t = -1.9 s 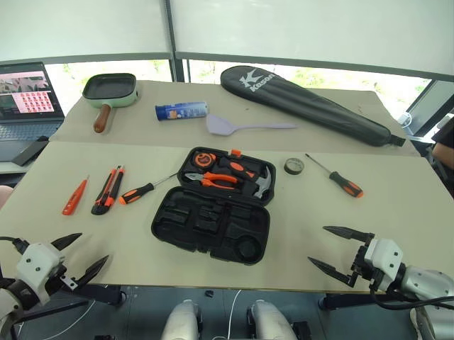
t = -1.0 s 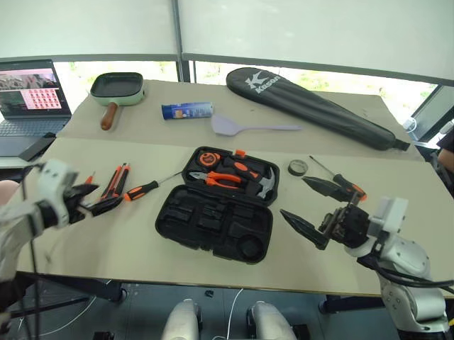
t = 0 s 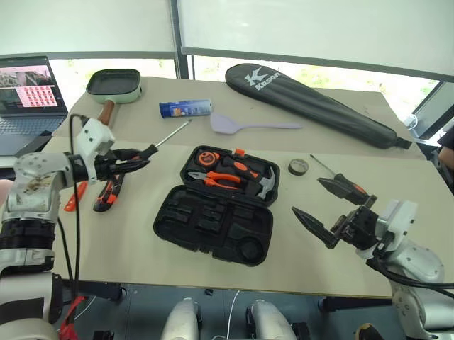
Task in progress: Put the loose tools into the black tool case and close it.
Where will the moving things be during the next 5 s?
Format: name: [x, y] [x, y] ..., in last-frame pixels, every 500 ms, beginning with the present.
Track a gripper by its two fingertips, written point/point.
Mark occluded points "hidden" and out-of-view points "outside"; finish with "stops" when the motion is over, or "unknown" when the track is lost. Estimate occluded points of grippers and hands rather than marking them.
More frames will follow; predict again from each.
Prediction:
black and orange screwdriver: [155, 147] [200, 191] [210, 200] [210, 200] [213, 201] [213, 203] stops
black and orange screwdriver: [337, 177] [337, 177] [337, 177] [337, 177] [337, 177] [337, 177] [337, 177] [337, 177] [335, 175] [273, 181] [232, 206]
left gripper: [141, 151]/[150, 161] [183, 189]/[186, 194] [202, 190]/[206, 194] [207, 186]/[211, 190] [208, 193]/[212, 199] [186, 172]/[195, 192] [168, 175]/[178, 200] [161, 180]/[170, 206] [161, 189]/[170, 217] [157, 202]/[166, 232] [153, 212]/[161, 245]
right gripper: [317, 179]/[292, 207] [312, 195]/[294, 226] [309, 202]/[292, 233] [308, 204]/[291, 235] [316, 204]/[298, 233] [361, 219]/[335, 238] [390, 196]/[360, 209] [362, 172]/[342, 188] [350, 182]/[341, 188] [293, 181]/[290, 193] [252, 206]/[248, 216]

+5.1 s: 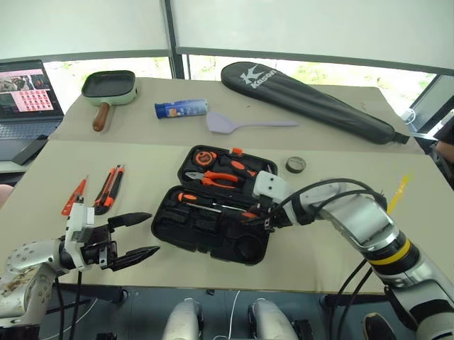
orange voltage tester pen: [76, 196] [76, 196] [76, 196] [76, 196] [76, 196] [76, 196] [76, 196] [75, 196] [75, 191] [101, 178] [201, 215]
left gripper: [152, 215]/[160, 247] [152, 216]/[161, 248] [152, 217]/[161, 248] [152, 216]/[161, 247] [150, 214]/[161, 244] [135, 211]/[150, 237] [33, 266]/[36, 270] [28, 201]/[56, 197] [77, 190]/[86, 192] [96, 181]/[103, 183] [186, 210]/[184, 217]
right gripper: [245, 212]/[240, 222] [250, 214]/[246, 225] [243, 216]/[241, 227] [226, 210]/[224, 215] [221, 211]/[219, 215] [211, 191]/[211, 195] [289, 200]/[277, 233] [263, 174]/[251, 217] [260, 170]/[247, 212] [281, 179]/[266, 219] [286, 197]/[275, 237]

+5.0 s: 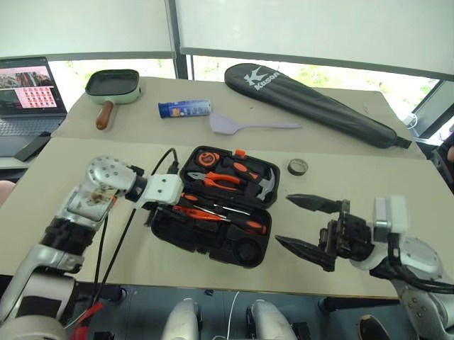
orange voltage tester pen: [201, 215] [193, 214] [192, 215] [192, 213] [195, 213] [194, 214] [190, 215] [195, 213] stops
orange and black utility knife: [109, 190] hidden hidden hidden [109, 190] [109, 190] [109, 190] [109, 190] [115, 193] [146, 209] [177, 224]
left gripper: [186, 210]/[184, 217] [187, 210]/[184, 217] [189, 210]/[187, 217] [200, 186]/[202, 191] [199, 198]/[201, 202] [186, 202]/[189, 211] [134, 202]/[147, 218] [40, 236]/[72, 237] [108, 201]/[119, 204] [144, 209]/[145, 221] [179, 217]/[172, 237]
right gripper: [286, 197]/[275, 237] [287, 220]/[277, 258] [285, 219]/[275, 256] [280, 224]/[273, 260] [276, 220]/[270, 257] [279, 216]/[272, 253] [287, 209]/[277, 246] [283, 200]/[270, 239] [276, 189]/[262, 228] [278, 204]/[268, 245] [280, 219]/[273, 262]

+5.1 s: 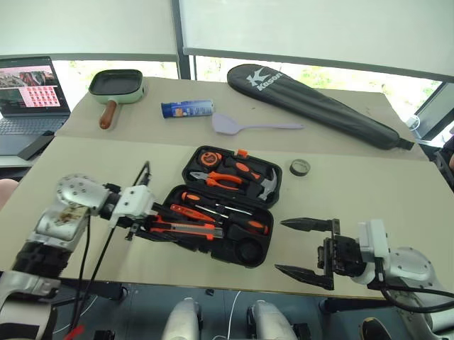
orange and black utility knife: [184, 227] [195, 233] [197, 227] [195, 229] [197, 233] [199, 234] [200, 235] [200, 236] [199, 236] [196, 236] [194, 236]
left gripper: [186, 218]/[177, 240] [189, 223]/[183, 244] [194, 217]/[188, 239] [192, 218]/[185, 238] [189, 222]/[182, 238] [195, 221]/[191, 233] [200, 221]/[199, 227] [207, 222]/[208, 227] [198, 206]/[203, 217] [159, 169]/[171, 193] [164, 174]/[174, 199]
right gripper: [280, 222]/[275, 266] [282, 229]/[276, 271] [285, 231]/[279, 271] [284, 230]/[278, 270] [281, 232]/[275, 271] [282, 229]/[274, 267] [282, 227]/[273, 263] [289, 221]/[278, 254] [321, 213]/[303, 238] [359, 187]/[335, 206] [332, 165]/[315, 184]

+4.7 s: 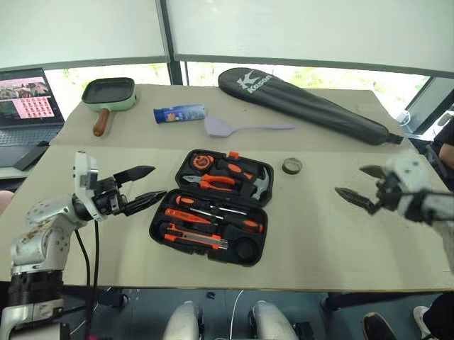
black and orange screwdriver: [214, 204] [214, 204] [214, 204] [214, 204] [214, 204] [214, 204] [214, 204] [214, 204] [217, 206] [221, 210] [223, 212]
black and orange screwdriver: [233, 218] [233, 218] [233, 218] [233, 218] [233, 218] [233, 218] [233, 218] [233, 218] [237, 218] [245, 220] [248, 222]
orange voltage tester pen: [191, 215] [191, 215] [191, 215] [191, 215] [191, 215] [191, 215] [191, 215] [191, 215] [197, 219] [206, 225] [209, 227]
orange and black utility knife: [194, 236] [194, 236] [194, 236] [194, 236] [194, 236] [194, 236] [194, 236] [194, 236] [203, 239] [215, 245] [219, 247]
roll of black tape: [294, 166] [294, 166] [293, 166] [268, 186] [251, 224] [248, 244] [247, 248] [248, 249] [257, 248] [270, 248] [275, 249]
black tool case: [216, 206] [216, 206] [216, 206] [216, 206] [216, 206] [216, 206] [216, 206] [216, 206] [221, 206] [229, 209] [232, 210]
left gripper: [155, 168]/[167, 191] [170, 177]/[179, 204] [178, 182]/[184, 212] [174, 195]/[177, 229] [173, 211]/[172, 248] [177, 216]/[175, 256] [179, 216]/[177, 255] [165, 191]/[165, 208] [172, 185]/[173, 187] [184, 196]/[184, 199] [187, 191]/[187, 194]
right gripper: [359, 168]/[335, 188] [313, 163]/[301, 181] [291, 163]/[286, 175] [266, 186]/[261, 197] [252, 225]/[245, 239] [250, 245]/[244, 259] [248, 241]/[245, 264] [264, 215]/[263, 228] [274, 202]/[273, 205] [278, 203]/[278, 206] [278, 196]/[278, 199]

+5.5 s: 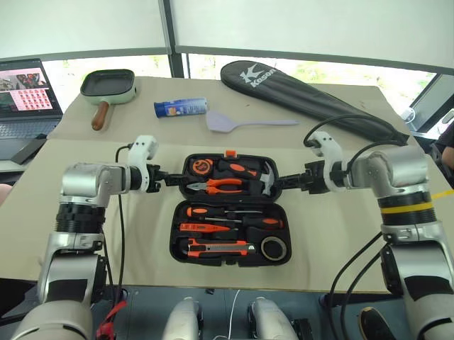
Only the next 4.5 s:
orange and black utility knife: [219, 247] [218, 246] [214, 243] [211, 247] [210, 252] hidden hidden hidden hidden hidden
roll of black tape: [275, 249] [274, 248] [270, 246] [266, 250] [264, 255] hidden hidden hidden hidden hidden
black tool case: [232, 210] [231, 209] [229, 201] [225, 214] [223, 232] [222, 234] [223, 222] [222, 203] stops
left gripper: [192, 178]/[192, 181] [191, 180]/[191, 183] [186, 174]/[186, 178] [172, 186]/[172, 195] [148, 200]/[154, 214] [157, 193]/[164, 200] [172, 202]/[173, 205] [170, 217]/[170, 220] [204, 183]/[205, 186] [225, 181]/[225, 184]
right gripper: [272, 182]/[272, 186] [272, 184]/[272, 188] [277, 181]/[277, 185] [282, 196]/[282, 204] [295, 221]/[292, 236] [284, 259]/[281, 268] [259, 251]/[259, 254] [258, 207]/[258, 210] [270, 219]/[270, 221] [258, 221]/[257, 224]

